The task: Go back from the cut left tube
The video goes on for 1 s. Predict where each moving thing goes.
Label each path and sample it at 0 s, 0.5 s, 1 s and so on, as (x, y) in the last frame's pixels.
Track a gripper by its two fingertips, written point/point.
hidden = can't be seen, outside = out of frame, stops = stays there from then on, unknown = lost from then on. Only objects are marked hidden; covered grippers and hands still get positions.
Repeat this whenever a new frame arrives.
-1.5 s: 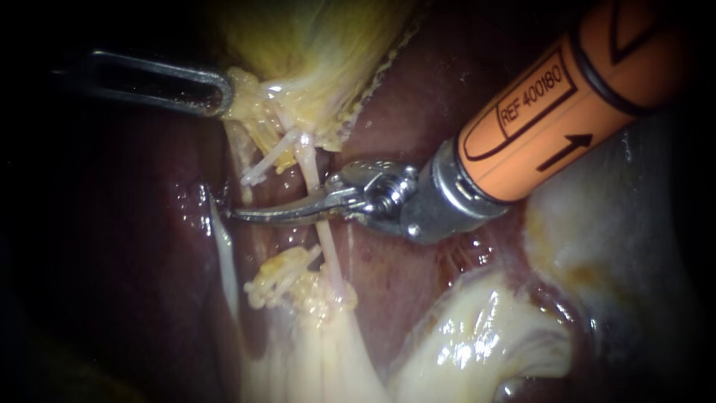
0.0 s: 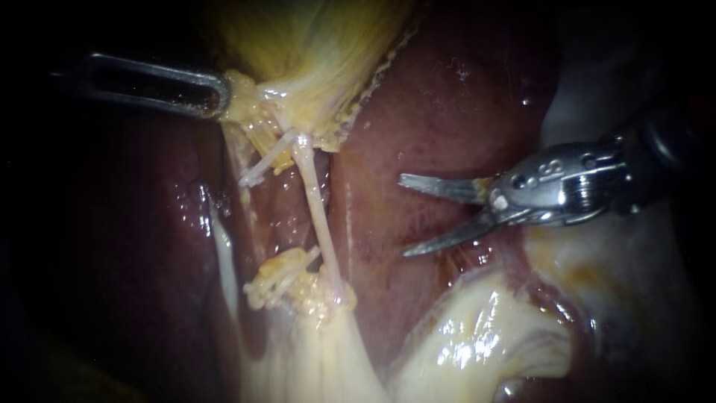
left gripper (fenestrated forceps): (229, 95)/(226, 102) (243, 102)/(240, 109) (263, 109)/(260, 115)
right gripper (curved scissors): (399, 179)/(403, 253) (423, 186)/(427, 261) (435, 189)/(439, 266)

